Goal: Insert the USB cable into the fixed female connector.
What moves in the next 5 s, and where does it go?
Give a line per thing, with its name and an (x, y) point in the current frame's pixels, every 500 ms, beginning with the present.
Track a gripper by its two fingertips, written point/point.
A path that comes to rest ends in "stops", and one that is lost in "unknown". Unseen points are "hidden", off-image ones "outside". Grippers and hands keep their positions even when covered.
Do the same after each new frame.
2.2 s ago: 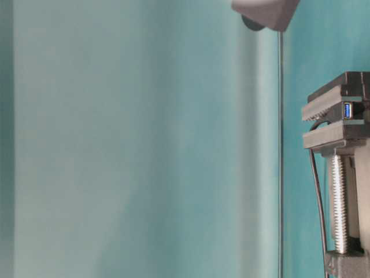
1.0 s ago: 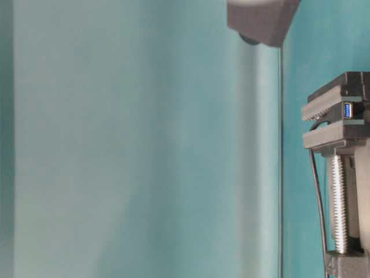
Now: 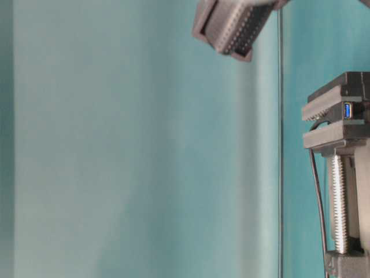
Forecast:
right gripper: outside outside outside outside outside (367, 104)/(367, 117) (364, 104)/(364, 116) (360, 103)/(360, 116) (358, 103)/(358, 116) stops

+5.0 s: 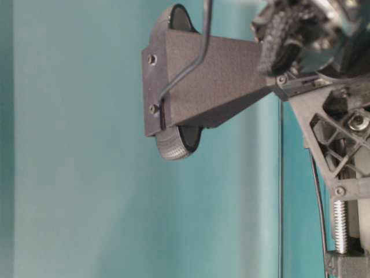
right gripper: (356, 103)/(356, 116) (355, 103)/(355, 115) (354, 102)/(354, 115) (353, 102)/(353, 115) (353, 102)/(353, 115) (352, 98)/(353, 120) (349, 94)/(351, 126) (343, 92)/(347, 131) (340, 87)/(345, 128) (337, 81)/(345, 123) (323, 78)/(332, 95)

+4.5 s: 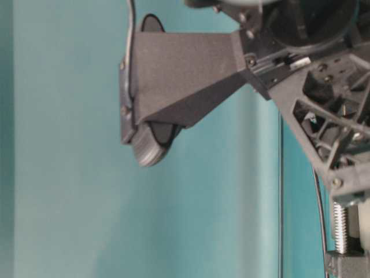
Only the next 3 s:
right gripper: (336, 81)/(345, 123) (323, 78)/(332, 94) (312, 75)/(321, 72) outside outside outside outside

